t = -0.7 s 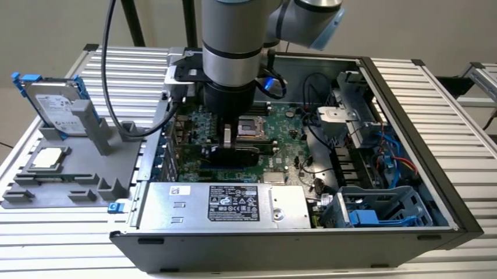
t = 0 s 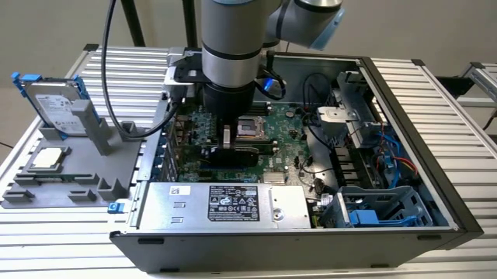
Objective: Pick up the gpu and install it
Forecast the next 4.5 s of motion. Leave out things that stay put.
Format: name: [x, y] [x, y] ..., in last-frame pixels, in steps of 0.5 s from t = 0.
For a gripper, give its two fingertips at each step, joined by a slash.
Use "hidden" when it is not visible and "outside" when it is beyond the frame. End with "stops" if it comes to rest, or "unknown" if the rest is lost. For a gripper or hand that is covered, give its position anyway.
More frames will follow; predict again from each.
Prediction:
gripper: [224, 153]/[224, 153] [224, 155]/[224, 155] [224, 156]/[224, 156] [224, 135]/[225, 171] [224, 135]/[225, 171] [224, 128]/[225, 164] [224, 145]/[224, 145] stops

